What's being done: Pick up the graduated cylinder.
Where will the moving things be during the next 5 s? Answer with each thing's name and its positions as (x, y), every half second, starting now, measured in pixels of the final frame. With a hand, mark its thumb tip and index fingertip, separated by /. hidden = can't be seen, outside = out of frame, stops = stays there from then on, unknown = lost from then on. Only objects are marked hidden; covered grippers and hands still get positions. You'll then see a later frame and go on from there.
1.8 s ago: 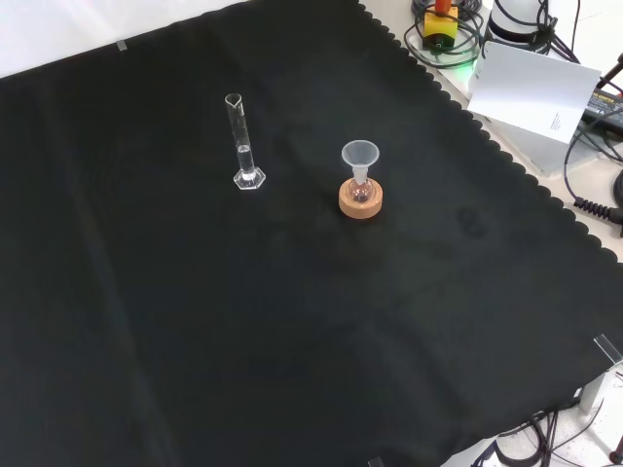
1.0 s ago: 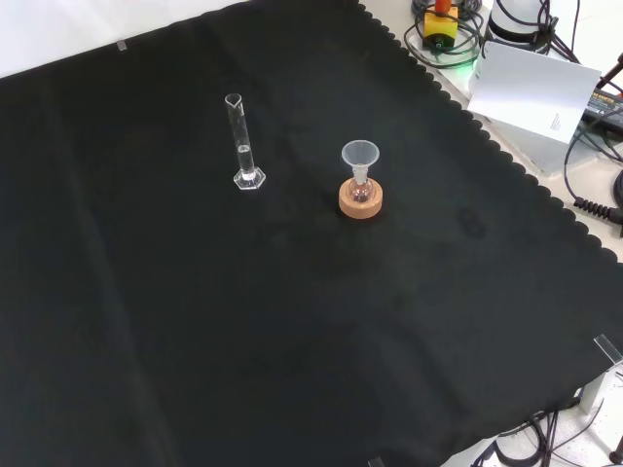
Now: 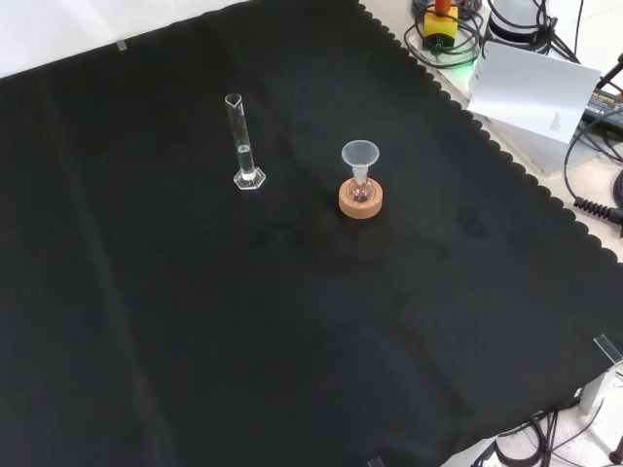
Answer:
white and black robot hand: outside (266, 9)/(199, 0) (250, 45)/(182, 26) (260, 67)/(193, 50) (249, 30)/(185, 9) (249, 41)/(186, 22) (267, 91)/(203, 81) (269, 111)/(205, 104) (267, 123)/(201, 117) (265, 127)/(203, 123) (264, 132)/(204, 129)

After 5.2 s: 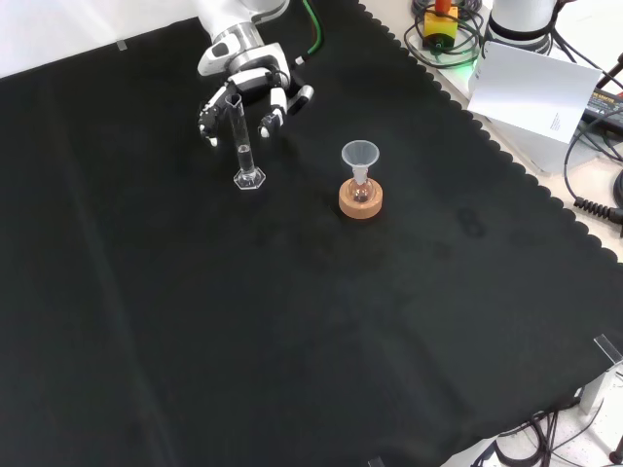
white and black robot hand: (264, 134)/(205, 132) (266, 139)/(210, 138) (265, 142)/(213, 141) (264, 142)/(214, 141) (260, 141)/(213, 142) (257, 143)/(212, 144) (254, 144)/(212, 145) (254, 144)/(213, 146) (249, 143)/(216, 146) stops

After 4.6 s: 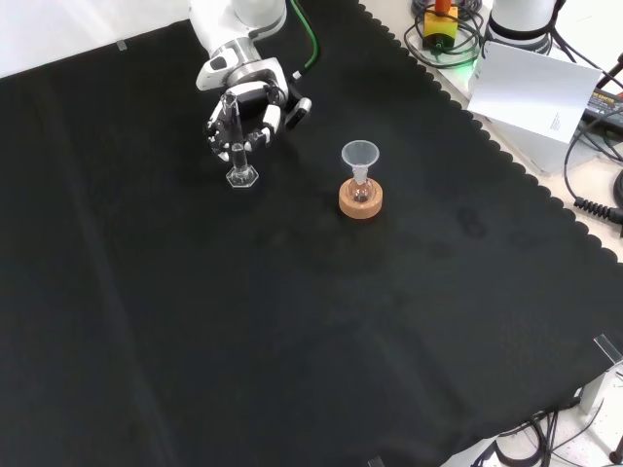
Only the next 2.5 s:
glass graduated cylinder: (237, 142) (236, 136) (235, 129) (234, 123) (247, 104) (255, 92)
white and black robot hand: (247, 147)/(217, 147) (247, 141)/(218, 142) (246, 135)/(219, 137) (245, 128)/(220, 132) (260, 110)/(235, 115) (269, 98)/(243, 105)

